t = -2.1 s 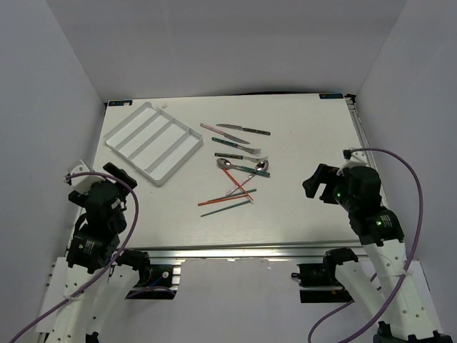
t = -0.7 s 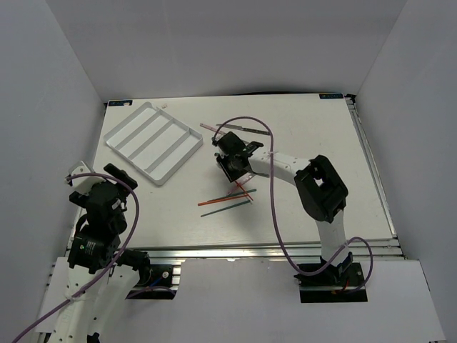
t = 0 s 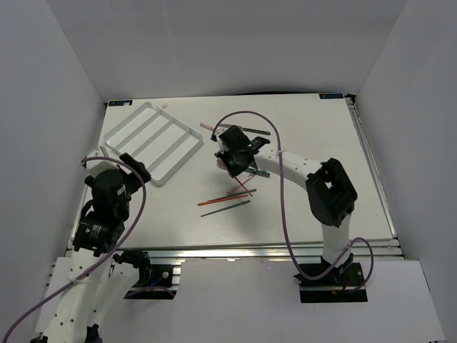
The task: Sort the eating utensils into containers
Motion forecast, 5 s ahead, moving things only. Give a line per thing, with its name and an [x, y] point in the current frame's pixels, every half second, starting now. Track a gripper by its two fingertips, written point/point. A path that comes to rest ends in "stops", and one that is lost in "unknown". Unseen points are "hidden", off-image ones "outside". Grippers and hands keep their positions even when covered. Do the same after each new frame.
orange chopstick: [236, 179] [223, 174] [211, 167] [176, 131] [134, 104] [125, 114] [124, 123] [124, 126] stops
green chopstick: [226, 209] [226, 209] [226, 209] [226, 209] [226, 209] [226, 209] [226, 209] [226, 209] [226, 209] [226, 209] [224, 198]
robot's left gripper: [119, 177]/[142, 163] [190, 155]/[203, 148] [216, 154]/[216, 154] [170, 120]/[171, 119] [137, 83]/[137, 83] [135, 87]/[136, 87] [127, 107]/[128, 107] [123, 110]/[141, 115] [108, 78]/[132, 69] [117, 164]/[139, 153] [120, 171]/[142, 160]
robot's right gripper: [231, 173]/[231, 173] [215, 167]/[215, 167] [208, 166]/[208, 166] [243, 161]/[261, 157] [260, 192]/[276, 185] [261, 204]/[277, 199] [260, 201]/[278, 197] [262, 195]/[280, 190] [234, 187]/[248, 177] [227, 210]/[232, 197] [235, 212]/[237, 205]

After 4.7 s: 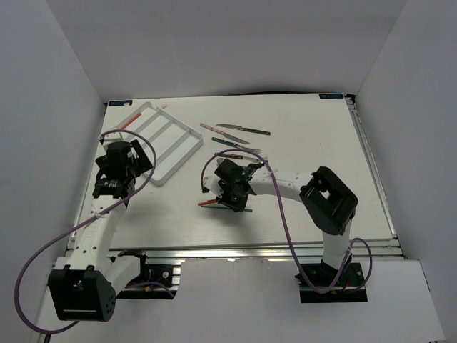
green chopstick: [226, 209] [223, 189] [219, 169] [214, 158] hidden hidden [130, 113] [129, 126] [128, 129] stops
robot's left gripper: [120, 171]/[143, 160] [122, 170]/[144, 159] [175, 160]/[190, 155] [211, 152]/[217, 151] [174, 103]/[174, 103] [126, 103]/[126, 103] [130, 99]/[132, 100] [123, 116]/[135, 121] [108, 86]/[131, 86] [104, 131]/[127, 118] [125, 167]/[148, 157]
robot's right gripper: [235, 211]/[235, 208] [233, 217]/[233, 217] [229, 174]/[229, 174] [215, 169]/[215, 169] [243, 163]/[259, 160] [256, 195]/[272, 189] [254, 200]/[269, 193] [255, 197]/[271, 190] [253, 192]/[269, 185] [242, 193]/[247, 188] [246, 199]/[249, 194]

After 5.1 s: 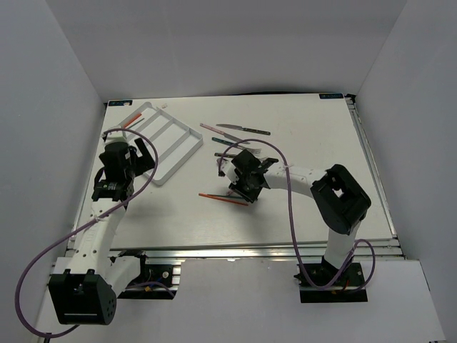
green chopstick: [232, 197] [232, 190] [224, 163] [220, 144] [205, 132] [145, 117] [123, 107] [130, 121] stops
robot's left gripper: [126, 165]/[148, 156] [127, 164]/[150, 155] [150, 154]/[169, 148] [209, 145]/[221, 146] [211, 122]/[211, 122] [130, 105]/[130, 105] [123, 105]/[123, 105] [121, 108]/[136, 115] [102, 87]/[126, 84] [92, 145]/[117, 131] [120, 153]/[143, 143]
robot's right gripper: [247, 200]/[249, 195] [245, 194]/[245, 194] [238, 172]/[238, 172] [223, 163]/[223, 163] [227, 162]/[241, 156] [255, 181]/[271, 174] [252, 192]/[266, 185] [246, 189]/[260, 181] [221, 197]/[234, 183] [216, 207]/[220, 193] [214, 201]/[214, 201]

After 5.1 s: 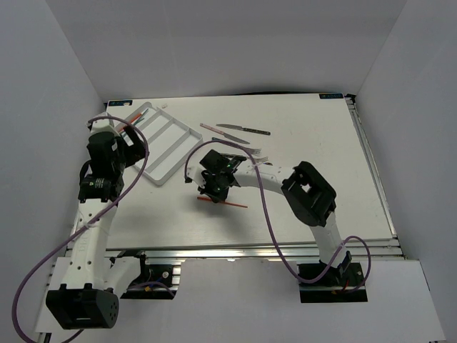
orange chopstick: [222, 202] [233, 175] [226, 178] [221, 181] hidden [127, 106] [124, 110] [129, 131] hidden [129, 131] [129, 131]
robot's left gripper: [120, 153]/[143, 143] [183, 155]/[196, 151] [207, 157]/[216, 156] [218, 154]/[218, 154] [155, 98]/[155, 98] [127, 86]/[127, 86] [128, 93]/[128, 93] [130, 108]/[144, 113] [121, 78]/[144, 81] [125, 107]/[150, 100] [157, 166]/[177, 163]
robot's right gripper: [214, 201]/[214, 201] [231, 165]/[231, 165] [223, 166]/[223, 166] [215, 172]/[219, 168] [245, 165]/[259, 159] [250, 183]/[265, 176] [245, 182]/[259, 176] [244, 182]/[258, 175] [246, 181]/[260, 175] [249, 170]/[260, 164] [249, 169]/[253, 165]

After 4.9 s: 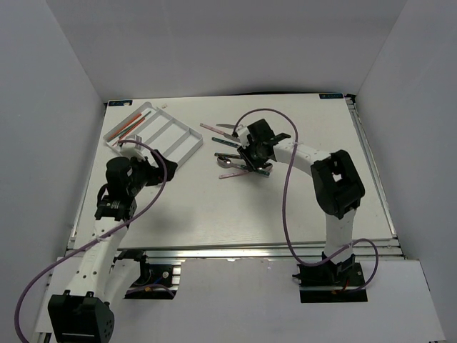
green-handled spoon: [243, 167] [244, 162] [239, 145] [220, 151] [181, 124] hidden hidden hidden [144, 132] hidden [144, 132]
black-handled fork: [241, 157] [245, 147] stops
robot's left gripper: [156, 166]/[175, 163] [160, 164]/[179, 162] [184, 158]/[198, 155] [224, 148]/[234, 146] [206, 122]/[208, 122] [149, 110]/[150, 110] [141, 113]/[143, 114] [140, 119]/[153, 126] [121, 92]/[145, 91] [218, 126]/[236, 138] [240, 167]/[253, 180]
robot's right gripper: [249, 167]/[253, 164] [249, 166]/[250, 164] [243, 150]/[244, 150] [226, 160]/[227, 160] [233, 161]/[250, 154] [256, 181]/[273, 172] [259, 187]/[276, 176] [257, 188]/[274, 177] [253, 178]/[273, 175] [275, 170]/[297, 174] [283, 188]/[305, 189]

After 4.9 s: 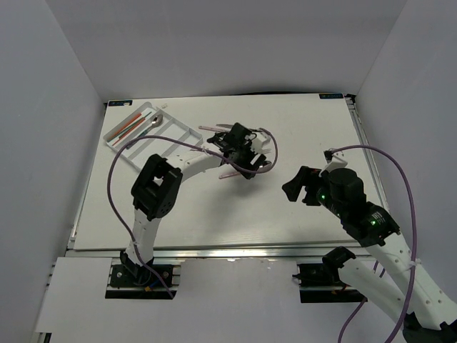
pink-handled spoon: [246, 171] [247, 172] [247, 186] hidden hidden [148, 136] stops
robot's left gripper: [240, 162]/[254, 175] [245, 172]/[248, 176] [236, 173]/[237, 174] [144, 123]/[145, 124] [147, 131]/[149, 132] [136, 120]/[150, 129] [124, 116]/[147, 110] [120, 175]/[143, 165] [134, 182]/[157, 174] [136, 181]/[159, 174] [139, 182]/[162, 175]
robot's right gripper: [283, 186]/[305, 187] [284, 190]/[305, 190] [286, 187]/[307, 186] [281, 191]/[301, 187] [276, 201]/[294, 194] [274, 202]/[291, 195] [267, 195]/[286, 190] [252, 160]/[261, 156] [235, 144]/[239, 139] [235, 149]/[239, 143] [233, 150]/[238, 142]

